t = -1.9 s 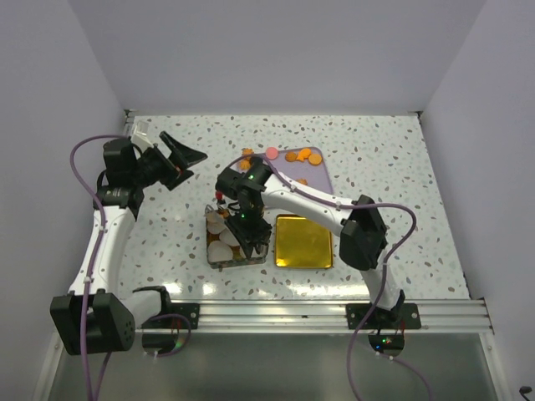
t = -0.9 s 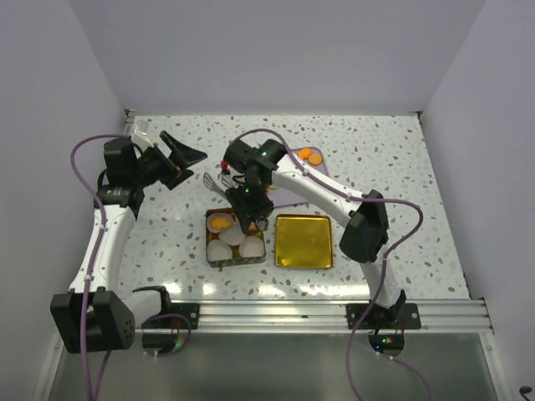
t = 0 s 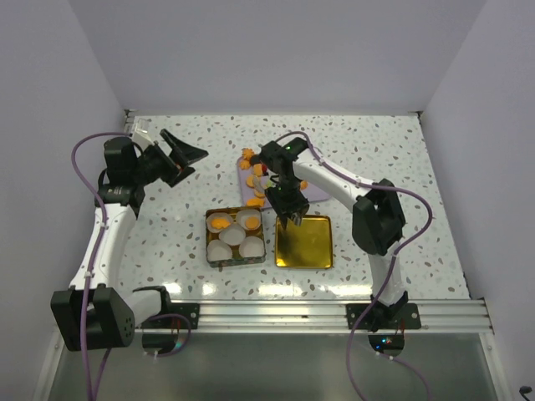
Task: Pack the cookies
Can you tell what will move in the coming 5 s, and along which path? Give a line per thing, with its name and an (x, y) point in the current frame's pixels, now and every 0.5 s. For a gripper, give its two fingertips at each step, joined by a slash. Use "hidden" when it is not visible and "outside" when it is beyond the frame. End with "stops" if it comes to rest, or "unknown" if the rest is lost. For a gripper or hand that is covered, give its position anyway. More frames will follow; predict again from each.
metal tongs: (274, 200) (274, 203) (272, 208) (272, 211) (272, 211) (269, 201) (264, 190) (259, 216) (258, 245) (253, 241) (248, 226)
round orange cookie: (260, 191) (260, 191) (260, 191) (258, 190) (257, 189) (256, 181) (251, 172) (243, 198) (238, 229) (236, 234) (233, 238)
robot's left gripper: (194, 168)/(206, 152) (196, 174)/(207, 157) (198, 179)/(208, 162) (198, 179)/(209, 163) (198, 179)/(209, 163) (198, 178)/(209, 161) (194, 172)/(206, 155) (188, 169)/(201, 149) stops
robot's right gripper: (286, 228)/(297, 223) (282, 233)/(293, 228) (282, 231)/(293, 225) (287, 243)/(297, 238) (284, 237)/(292, 232) (282, 225)/(290, 221) (276, 216)/(284, 212) (261, 249)/(268, 244) (278, 274)/(285, 268) (276, 274)/(286, 266) (259, 253)/(269, 244)

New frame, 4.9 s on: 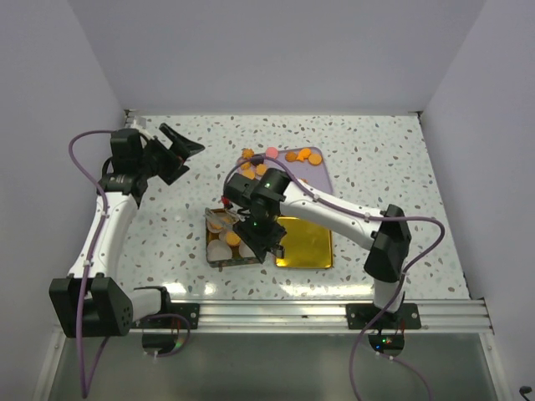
metal tongs: (243, 231) (282, 186) (290, 199) (287, 199) (287, 199) (285, 195) (282, 189) (267, 184) (252, 221) (246, 257) (243, 261)
round green cookie: hidden (273, 181) (273, 181) (274, 181) (275, 181) (273, 178) (270, 172) (253, 163) (230, 204) (219, 243) (218, 250)
robot's left gripper: (188, 167)/(203, 146) (188, 163)/(203, 144) (193, 168)/(208, 150) (197, 171)/(210, 153) (199, 174)/(212, 157) (198, 174)/(212, 157) (199, 174)/(212, 157) (197, 175)/(211, 158) (193, 174)/(208, 156) (189, 165)/(205, 147) (189, 165)/(205, 147)
robot's right gripper: (262, 259)/(272, 250) (288, 216)/(300, 212) (300, 227)/(312, 222) (294, 225)/(306, 220) (296, 226)/(305, 221) (299, 227)/(307, 224) (292, 216)/(299, 213) (276, 213)/(284, 209) (271, 261)/(279, 257) (263, 287)/(270, 281) (260, 291)/(269, 284)

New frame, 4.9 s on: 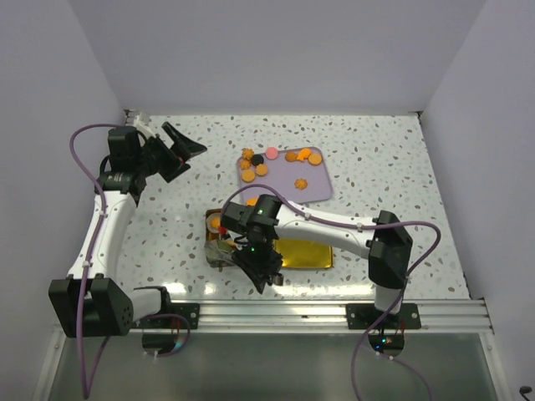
metal tongs: (244, 262) (237, 252) (266, 186) (274, 175) (273, 181) (273, 184) (275, 184) (279, 182) (285, 186) (289, 237) (281, 259)
round orange cookie: (261, 170) (261, 170) (261, 170) (261, 170) (261, 170) (262, 170) (264, 167) (268, 162) (270, 162) (262, 215) (251, 240)
robot's left gripper: (190, 165)/(205, 147) (190, 165)/(205, 148) (192, 163)/(207, 145) (196, 167)/(210, 150) (198, 169)/(211, 152) (198, 167)/(211, 150) (196, 168)/(210, 150) (196, 168)/(210, 151) (196, 173)/(210, 156) (201, 175)/(215, 158) (202, 175)/(216, 159)
robot's right gripper: (261, 291)/(268, 284) (255, 283)/(265, 273) (273, 215)/(285, 210) (281, 202)/(293, 198) (281, 209)/(291, 205) (282, 212)/(291, 208) (284, 215)/(289, 212) (287, 211)/(293, 208) (291, 214)/(297, 212) (301, 269)/(306, 266) (296, 288)/(301, 284)

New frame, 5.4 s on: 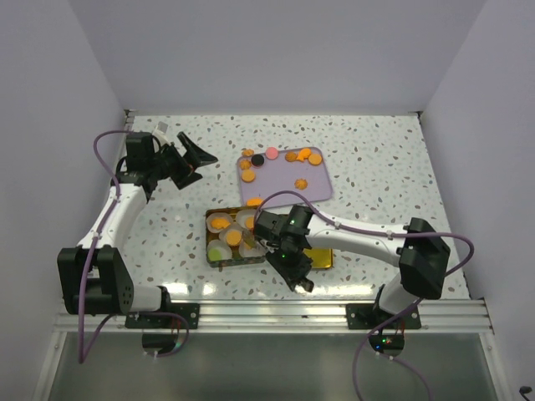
metal tongs: (277, 261) (277, 257) (292, 221) (359, 184) (364, 191) stops
round orange cookie: (249, 243) (255, 248) stops
robot's left gripper: (202, 175)/(216, 159) (202, 175)/(216, 159) (202, 175)/(216, 159) (201, 175)/(216, 158) (201, 176)/(215, 159) (220, 168)/(240, 157) (278, 188)/(303, 185) (315, 232)/(341, 236) (320, 249)/(341, 254) (330, 251)/(330, 252) (328, 252)/(328, 252)
robot's right gripper: (292, 288)/(297, 284) (292, 286)/(299, 279) (290, 256)/(298, 252) (350, 206)/(360, 208) (350, 214)/(371, 218) (348, 206)/(376, 212) (351, 185)/(378, 201) (356, 176)/(381, 195) (355, 185)/(382, 199) (351, 193)/(378, 206) (355, 178)/(383, 188)

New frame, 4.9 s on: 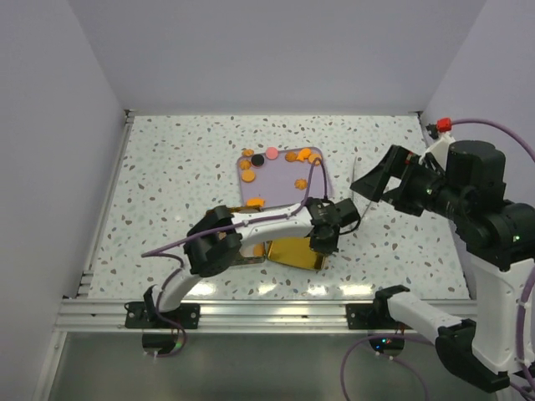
green Santa tin lid with gold inside: (298, 241) (303, 183) (271, 144) (268, 117) (267, 99) (266, 95) (264, 94) (262, 94) (263, 96) (269, 102) (269, 121)
robot's left gripper: (327, 254)/(327, 254) (310, 195)/(310, 195) (260, 163)/(260, 163) (242, 134)/(242, 134) (259, 114)/(259, 114) (252, 112)/(252, 112) (249, 114)/(249, 114) (248, 115)/(248, 115) (249, 117)/(249, 117) (250, 123)/(250, 123) (250, 132)/(240, 133)
robot's right gripper: (354, 183)/(382, 193) (325, 141)/(333, 158) (316, 101)/(307, 115) (310, 92)/(294, 106) (299, 98)/(287, 108) (292, 86)/(282, 95) (302, 86)/(289, 93) (285, 94)/(273, 103) (288, 88)/(276, 95) (290, 84)/(280, 88) (288, 95)/(283, 98)

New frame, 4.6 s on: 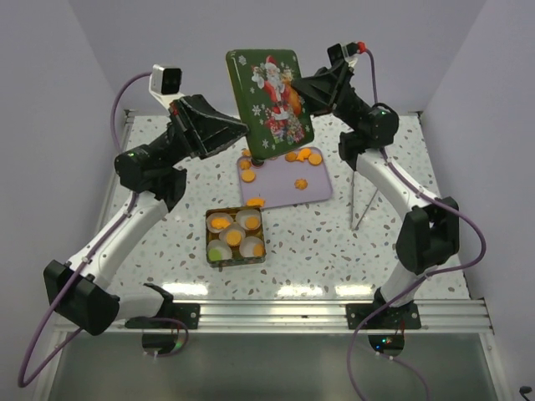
green Santa tin lid with gold inside: (270, 104) (268, 128) (281, 176) (265, 218) (254, 229) (251, 236) (248, 234) (240, 234) (239, 237) (239, 239) (236, 235)
robot's left gripper: (249, 125)/(249, 125) (249, 138)/(237, 137) (225, 178)/(232, 166) (194, 233)/(208, 222) (190, 253)/(204, 244) (196, 256)/(206, 249) (199, 254)/(208, 247) (199, 257)/(209, 250) stops
robot's right gripper: (289, 84)/(282, 87) (289, 101)/(287, 102) (296, 146)/(294, 148) (273, 207)/(273, 208) (265, 208)/(265, 210) (265, 219)/(267, 226) (264, 217)/(265, 225) (255, 205)/(258, 217) (250, 206)/(257, 218) (247, 204)/(255, 217) (243, 198)/(251, 211)

